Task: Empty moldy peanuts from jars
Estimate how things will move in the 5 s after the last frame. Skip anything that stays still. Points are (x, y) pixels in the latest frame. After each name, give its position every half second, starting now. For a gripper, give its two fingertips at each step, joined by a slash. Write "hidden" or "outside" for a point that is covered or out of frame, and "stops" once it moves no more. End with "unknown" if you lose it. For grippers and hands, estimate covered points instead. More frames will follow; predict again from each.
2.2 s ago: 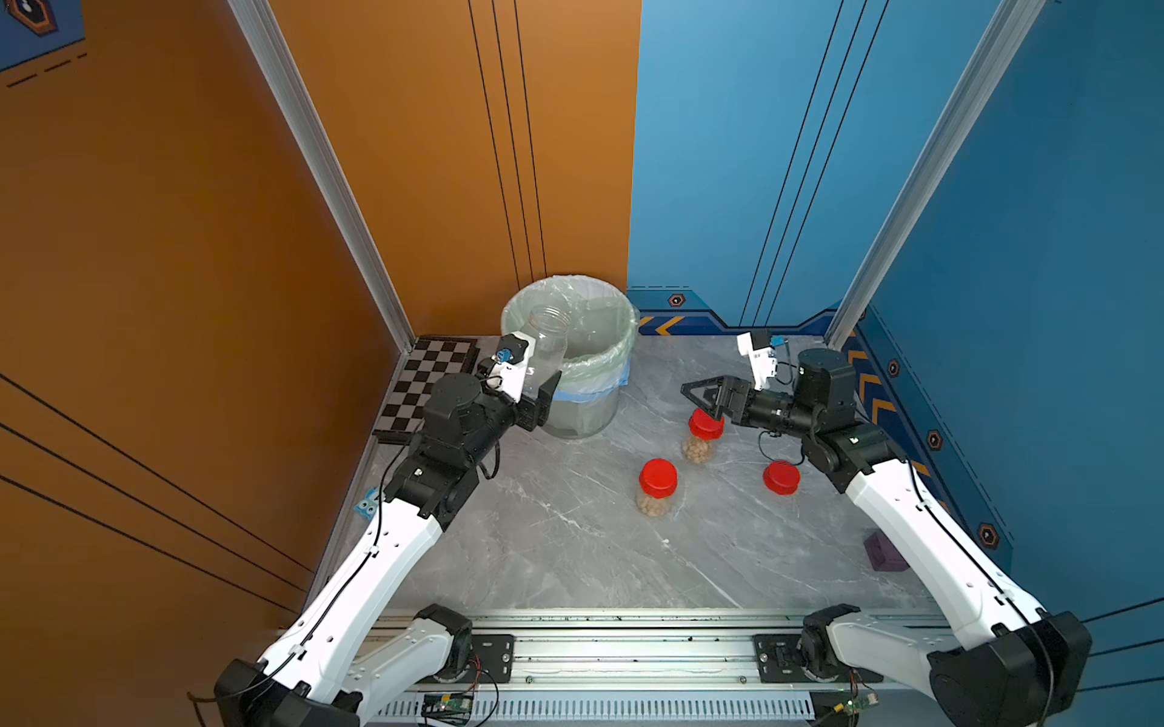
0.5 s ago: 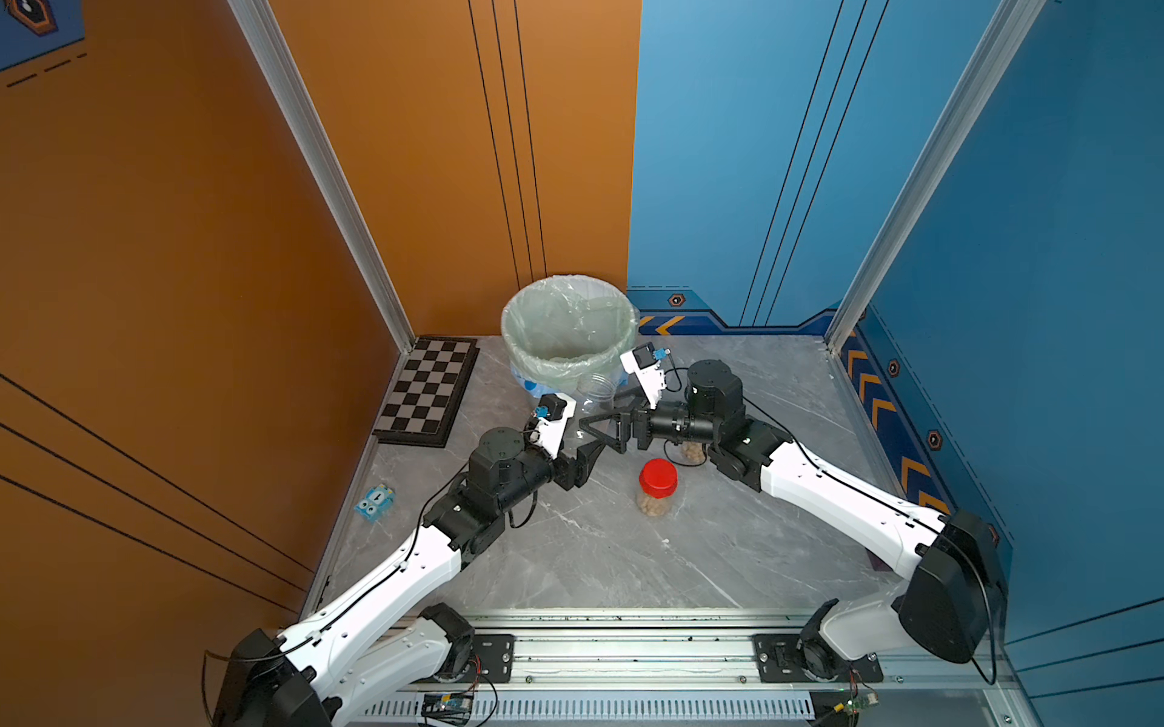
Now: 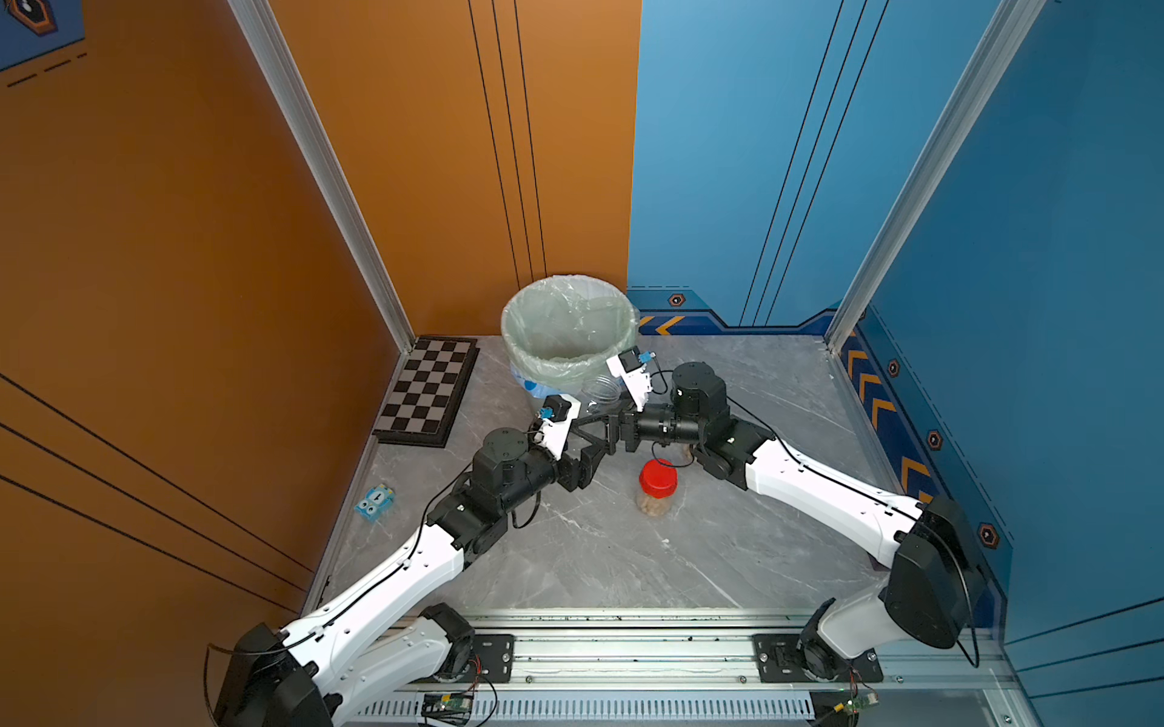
empty clear jar: (595, 411) (595, 410) (607, 403) (658, 373) (733, 351) (761, 368) (760, 375) (761, 369) stops
robot's left gripper: (580, 421)/(610, 442) (582, 422)/(612, 443) (582, 421)/(620, 451) (575, 424)/(614, 455) (552, 412)/(597, 436) (546, 414)/(592, 436) (551, 414)/(597, 435) stops
robot's right gripper: (570, 426)/(588, 409) (572, 420)/(586, 409) (573, 417)/(589, 405) (611, 387)/(630, 378) (729, 341)/(757, 341) (755, 379)/(784, 383) (757, 381)/(784, 386) (754, 376)/(780, 380) (752, 375)/(780, 379) (748, 369)/(776, 373) (743, 365)/(772, 368)

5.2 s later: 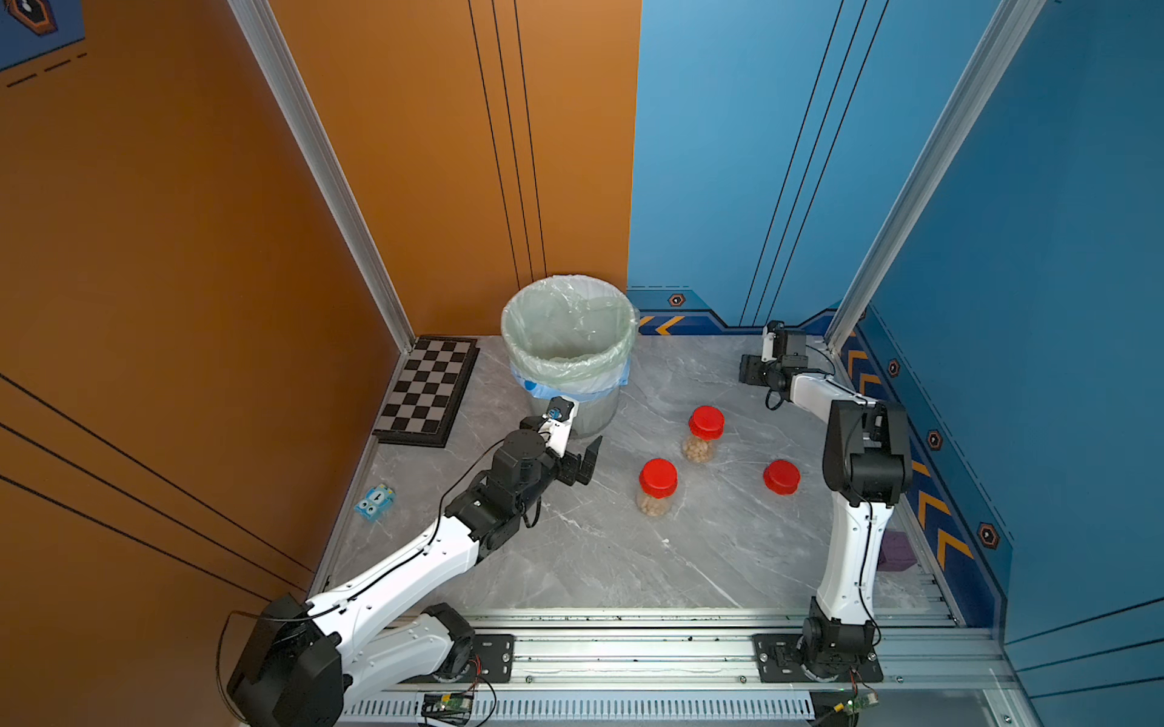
robot's left gripper: (556, 417)/(600, 439) (555, 416)/(600, 439) (555, 416)/(600, 439) (556, 417)/(600, 439) (556, 417)/(600, 439) (556, 417)/(600, 440) (558, 418)/(602, 441) (567, 423)/(609, 447) (574, 433)/(614, 460) (569, 440)/(609, 466) (567, 441)/(608, 467)
robot's right gripper: (742, 366)/(772, 369) (739, 377)/(771, 380) (738, 379)/(770, 382) (738, 388)/(771, 391) (735, 386)/(771, 388) (739, 373)/(776, 376) (748, 367)/(791, 368) (709, 421)/(751, 411) (698, 484)/(741, 475) (669, 527)/(711, 507) (647, 500)/(689, 478)

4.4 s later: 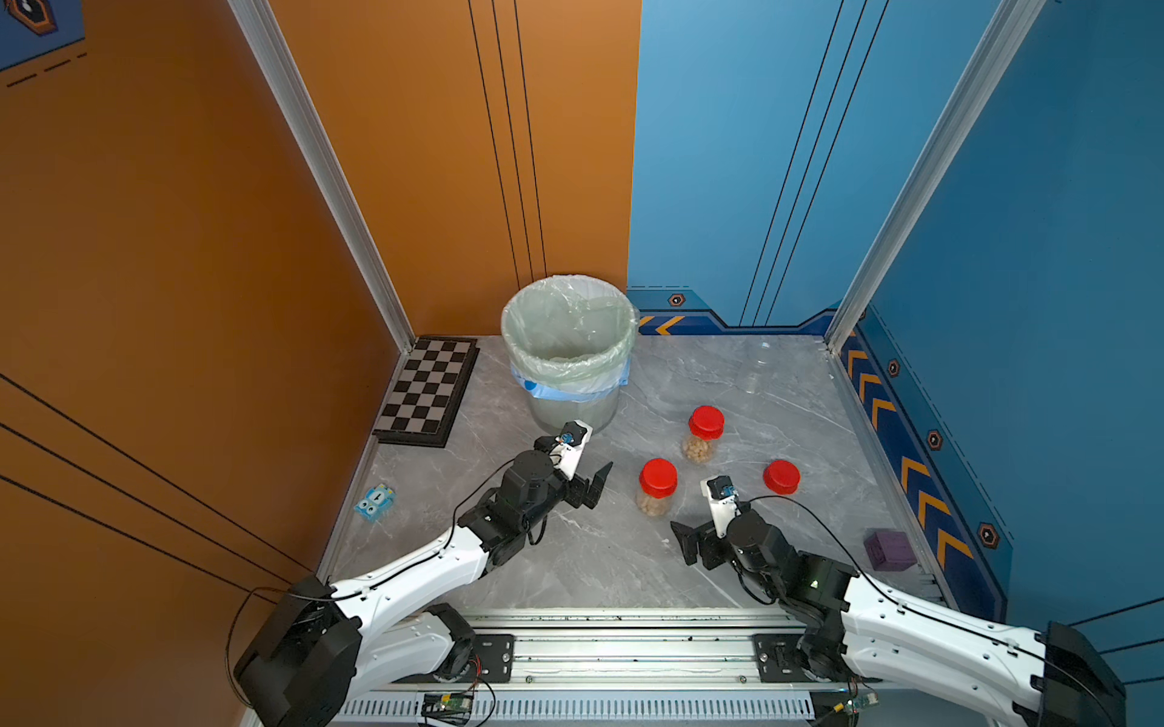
robot's right gripper: (673, 524)/(715, 505) (649, 506)/(690, 485) (641, 496)/(681, 474) (635, 486)/(674, 466) (634, 484)/(672, 466) (634, 479)/(664, 464) (631, 480)/(667, 462) (637, 484)/(676, 465) (638, 490)/(676, 470) (634, 485)/(669, 467) (635, 483)/(667, 467)

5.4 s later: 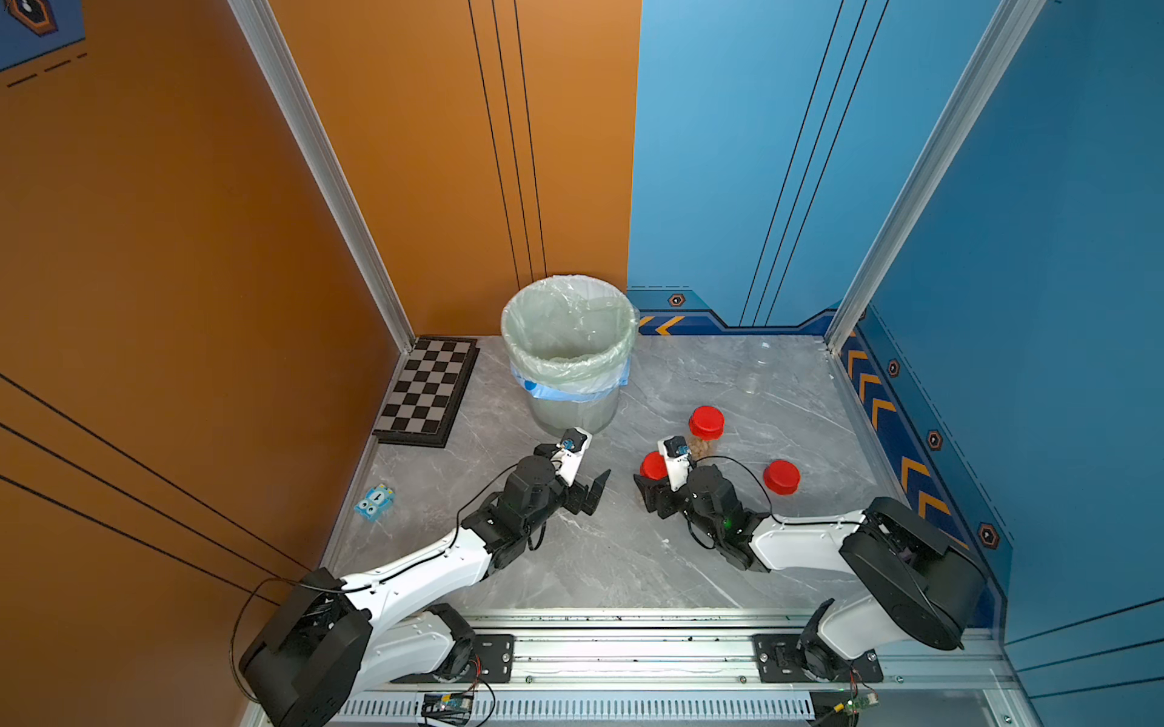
clear jar of peanuts: (657, 483) (660, 471) (660, 436) (656, 432) (651, 434) (647, 435) (644, 436) (644, 436) (643, 438) stops
red jar lid: (658, 469) (663, 455) (670, 415) (667, 409) (663, 410) (660, 410) (658, 411) (658, 411) (658, 413) (658, 418) (656, 424)
robot's left gripper: (569, 447)/(608, 473) (573, 448)/(611, 476) (596, 439)/(630, 473) (615, 431)/(648, 469) (626, 426)/(657, 464) (632, 419)/(663, 458) (638, 424)/(661, 453) (638, 424)/(661, 453) (637, 422)/(661, 452) (638, 426)/(660, 456) (635, 434)/(657, 464)
robot's right gripper: (636, 476)/(665, 463) (642, 463)/(670, 452) (641, 427)/(671, 420) (640, 417)/(669, 412) (632, 422)/(659, 417) (630, 421)/(657, 417) (630, 419)/(656, 415) (629, 419)/(658, 415) (625, 420)/(662, 413) (628, 409)/(667, 402) (656, 371)/(697, 370)

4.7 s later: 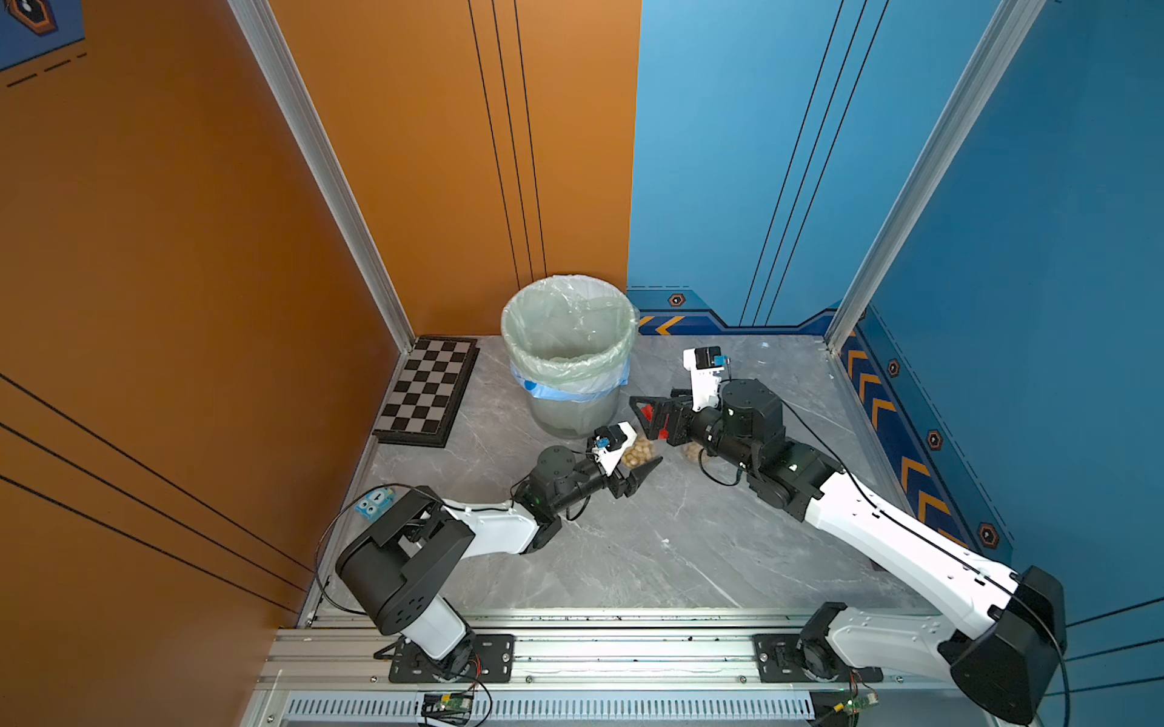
red jar lid: (658, 420) (655, 424) (653, 427) (653, 430) (653, 432) (653, 433) (649, 433) (645, 435) (646, 438) stops
robot's left gripper: (638, 428)/(660, 458) (631, 432)/(654, 463) (627, 433)/(649, 464) (626, 434)/(648, 465) (626, 436)/(647, 467) (626, 437)/(647, 468) (624, 437)/(646, 468) (621, 442)/(642, 474) stops
robot's right gripper: (632, 400)/(671, 393) (691, 354)/(729, 367) (669, 400)/(698, 424) (646, 414)/(678, 434) (639, 419)/(673, 436) (639, 423)/(671, 436) (638, 427)/(667, 434) (636, 440)/(658, 433) (633, 451)/(654, 430) (672, 390)/(707, 395) (650, 418)/(681, 447)

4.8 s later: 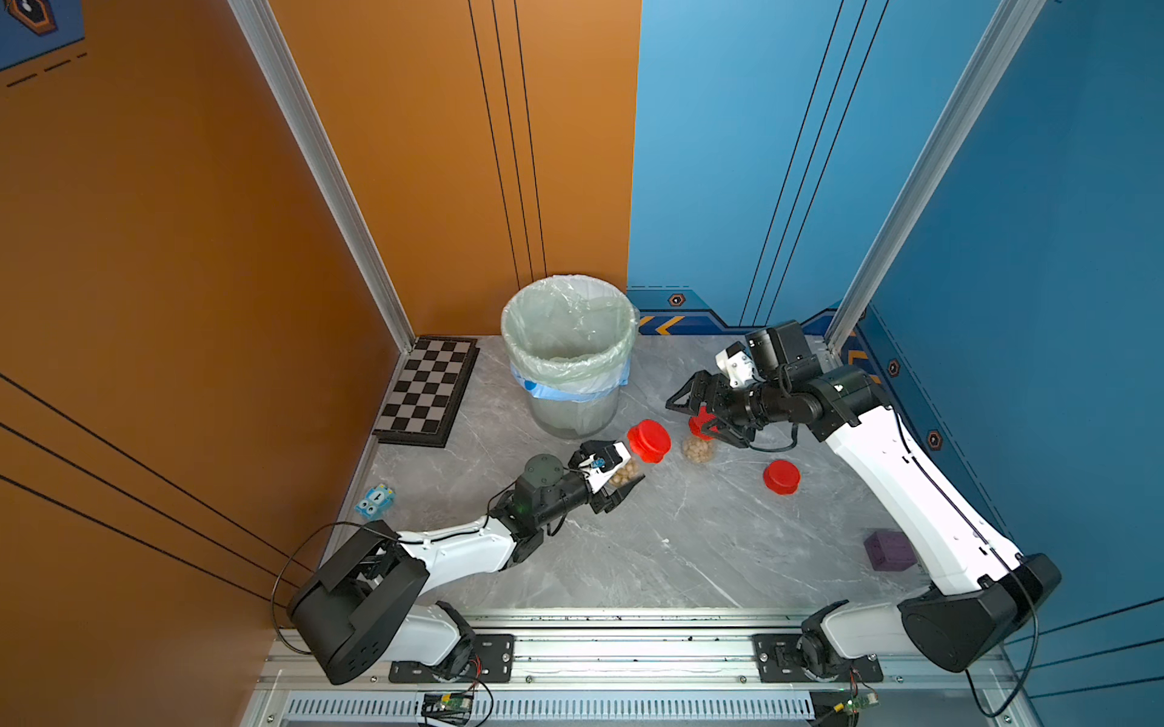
robot's right gripper: (668, 405)/(700, 429) (639, 426)/(672, 456) (637, 429)/(668, 456) (639, 435)/(664, 455) (634, 432)/(659, 444) (633, 440)/(655, 433) (636, 445)/(656, 433) (645, 450)/(659, 435) (646, 453)/(659, 436) (646, 461)/(658, 437) (653, 465)/(658, 435)

